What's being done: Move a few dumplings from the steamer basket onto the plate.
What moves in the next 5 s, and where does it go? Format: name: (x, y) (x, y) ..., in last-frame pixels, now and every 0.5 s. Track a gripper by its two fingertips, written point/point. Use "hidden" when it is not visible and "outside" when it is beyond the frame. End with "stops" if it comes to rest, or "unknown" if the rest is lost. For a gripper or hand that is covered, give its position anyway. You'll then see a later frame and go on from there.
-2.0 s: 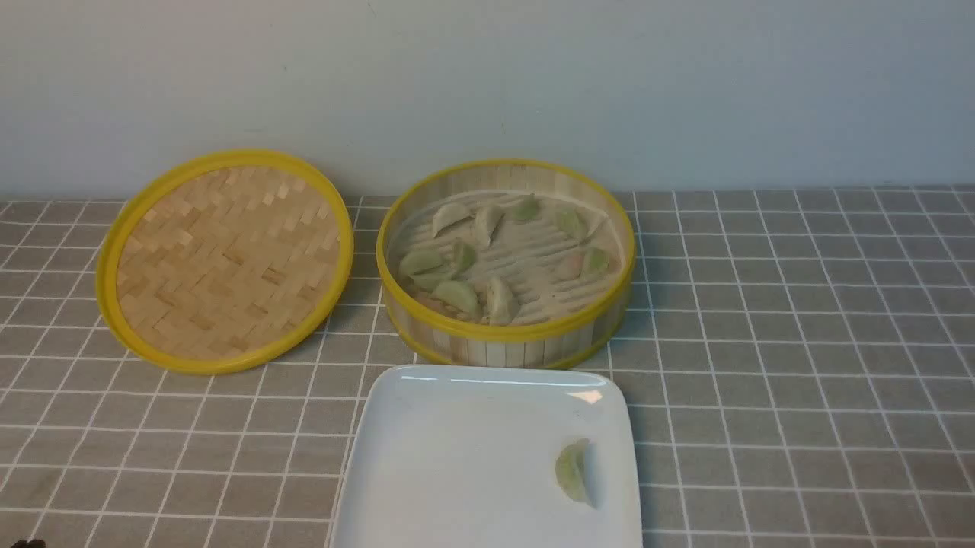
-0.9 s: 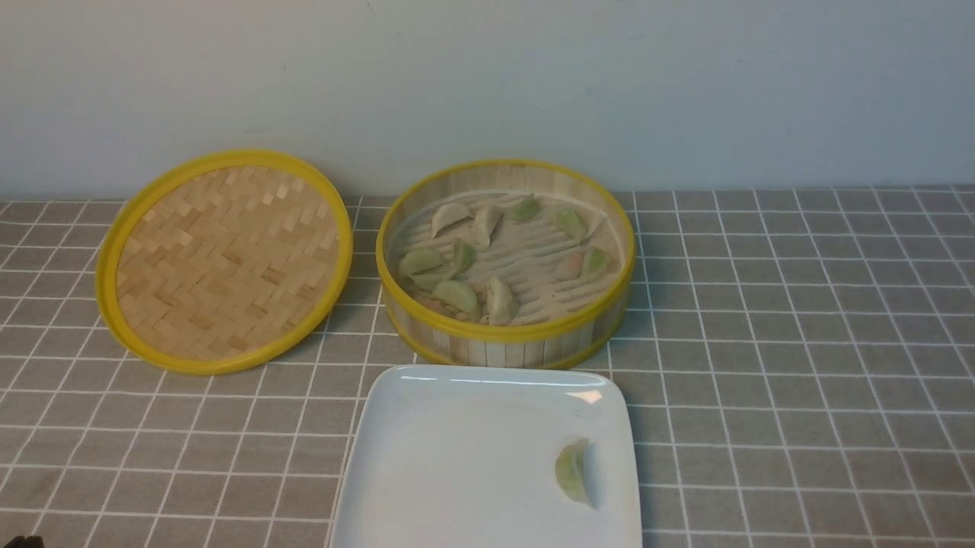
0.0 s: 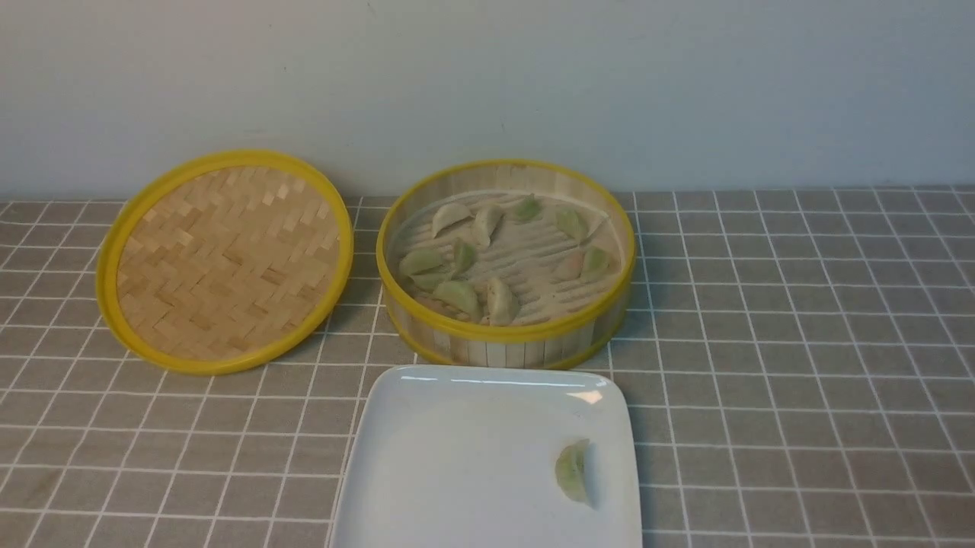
pale green dumpling: (421, 262) (421, 262) (421, 262) (421, 262) (421, 262) (411, 265) (434, 195) (468, 403) (475, 484) stops
robot's left gripper: outside (211, 306)/(211, 306) (381, 239)/(381, 239) (410, 226)/(438, 244) (413, 251)/(442, 268) (416, 250)/(439, 260) (444, 106)/(473, 112) (473, 433)/(499, 448) (471, 454)/(511, 477) (410, 351)/(410, 351) (287, 446)/(287, 446)
robot's right gripper: outside outside outside outside outside outside outside (972, 282)/(973, 281) (869, 231)/(871, 231) (635, 195)/(636, 195) (571, 245)/(599, 229)

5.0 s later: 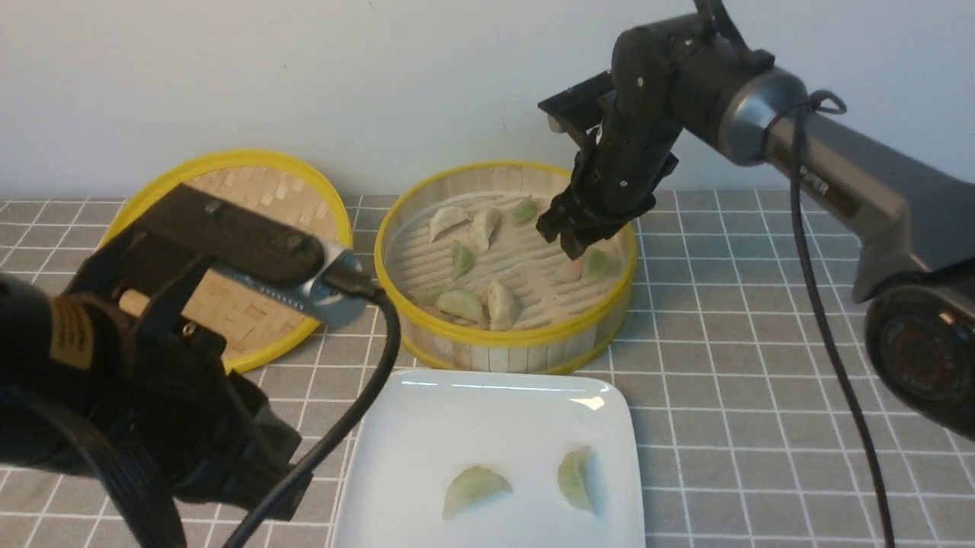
small green dumpling: (596, 263) (596, 266) (593, 269) (591, 272) (591, 272) (585, 275) (572, 257) (537, 251) (509, 313) (521, 390) (532, 423)
pink dumpling: (570, 266) (568, 268) (565, 266) (562, 264) (561, 263) (554, 260) (544, 259) (538, 260) (538, 260) hidden hidden
robot's left gripper: (287, 446)/(287, 446) (293, 445)/(293, 445) (296, 438)/(296, 438) (301, 429)/(301, 429) (301, 429)/(301, 429) (305, 417)/(305, 417) (300, 429)/(300, 429) (300, 429)/(300, 429) (300, 429)/(300, 429) (299, 428)/(299, 428) (292, 444)/(292, 444)
robot's right gripper: (571, 245)/(599, 229) (570, 274)/(607, 253) (576, 270)/(595, 259) (574, 206)/(574, 205) (581, 244)/(602, 235) (568, 272)/(603, 260) (554, 260)/(572, 254) (528, 191)/(549, 186) (462, 360)/(483, 347) (453, 432)/(480, 415) (454, 332)/(487, 316)

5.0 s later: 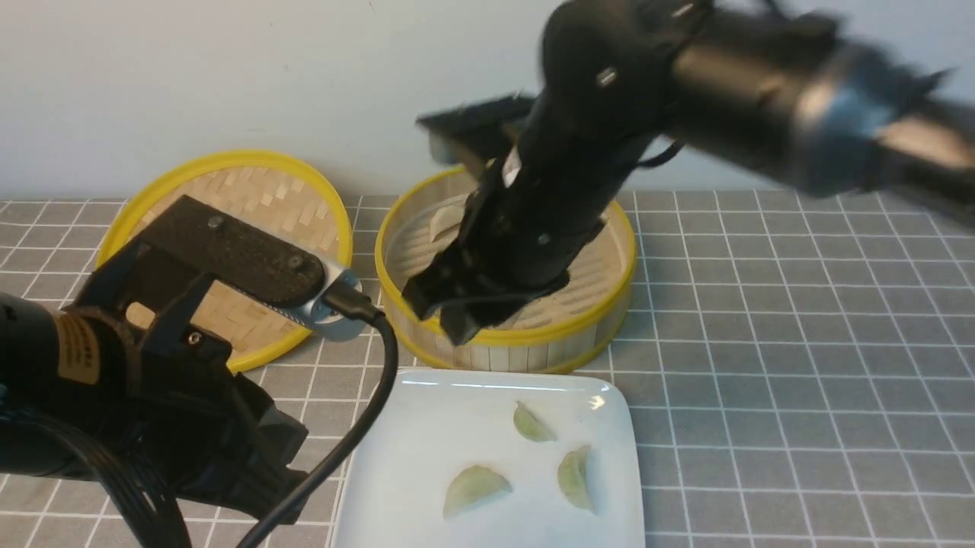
robot's left gripper: (292, 444)/(292, 444) (290, 449)/(290, 449) (335, 425)/(335, 425) (301, 419)/(301, 419) (115, 479)/(115, 479) (89, 479)/(89, 479) (101, 521)/(101, 521) outside stops
robot's right gripper: (454, 332)/(487, 316) (786, 230)/(786, 230) outside outside outside outside outside outside outside outside outside

